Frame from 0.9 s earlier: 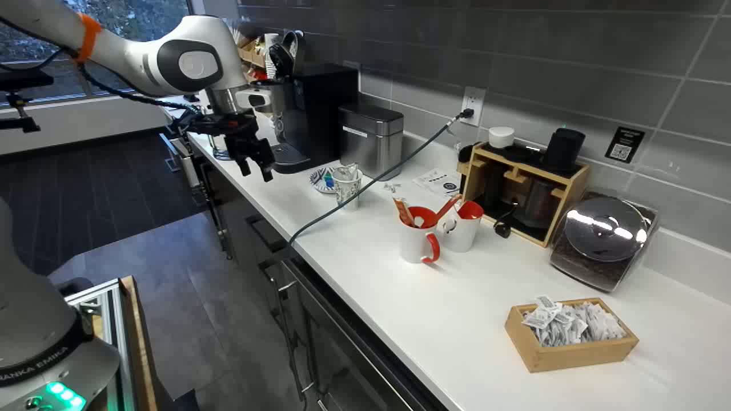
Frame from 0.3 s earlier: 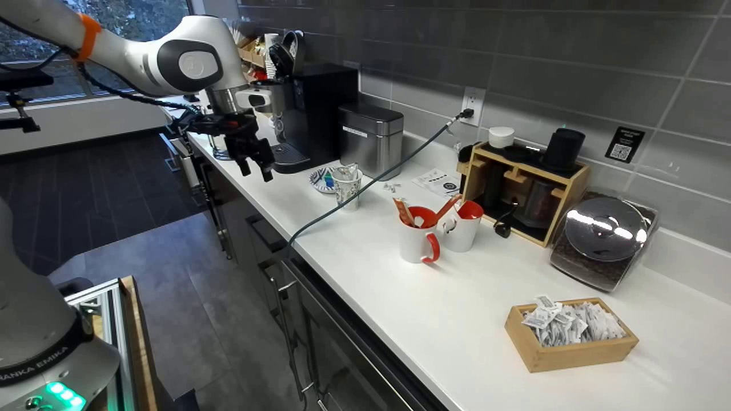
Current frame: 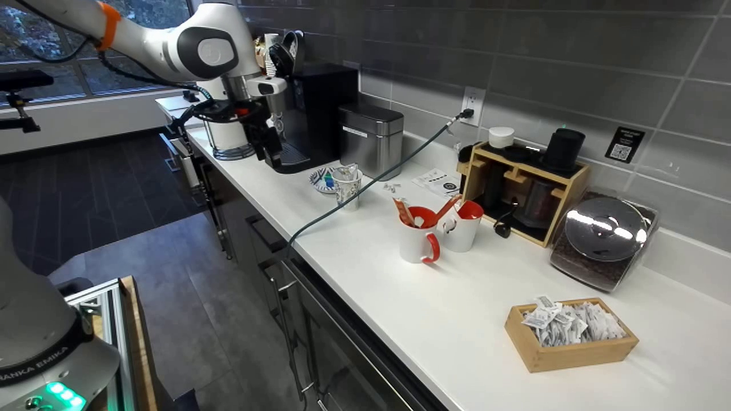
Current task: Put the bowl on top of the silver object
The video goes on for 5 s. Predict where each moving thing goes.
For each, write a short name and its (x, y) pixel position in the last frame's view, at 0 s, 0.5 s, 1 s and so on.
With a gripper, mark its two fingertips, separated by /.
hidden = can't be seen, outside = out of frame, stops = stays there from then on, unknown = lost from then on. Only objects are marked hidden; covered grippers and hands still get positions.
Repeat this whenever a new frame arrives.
gripper: (279, 168)/(264, 160) (287, 164)/(281, 153) (282, 166)/(280, 153) (282, 184)/(290, 167) (295, 189)/(309, 171) (311, 196)/(331, 179) (306, 194)/(324, 181) (318, 191)/(326, 184) (324, 185)/(325, 185) (317, 176)/(318, 176) (317, 160)/(318, 159)

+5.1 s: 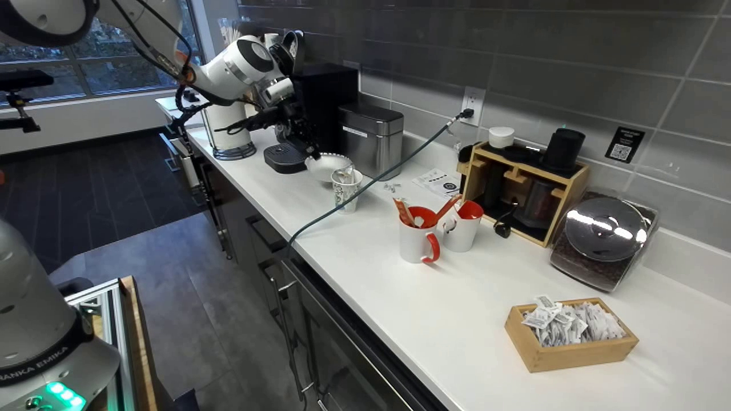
patterned paper bowl: (328, 167) (334, 152) (333, 151) (329, 156) (326, 161) (330, 136) (337, 108) (352, 87) (362, 96) (367, 103) (367, 103)
gripper: (320, 157)/(320, 157) (326, 137)/(326, 137) (325, 135)/(326, 135) (319, 155)/(319, 155) (320, 152)/(321, 152) (319, 150)/(320, 150) (322, 109)/(322, 108) (339, 84)/(339, 83) (355, 100)/(355, 99) (360, 109)/(364, 101) (341, 117)/(351, 97)

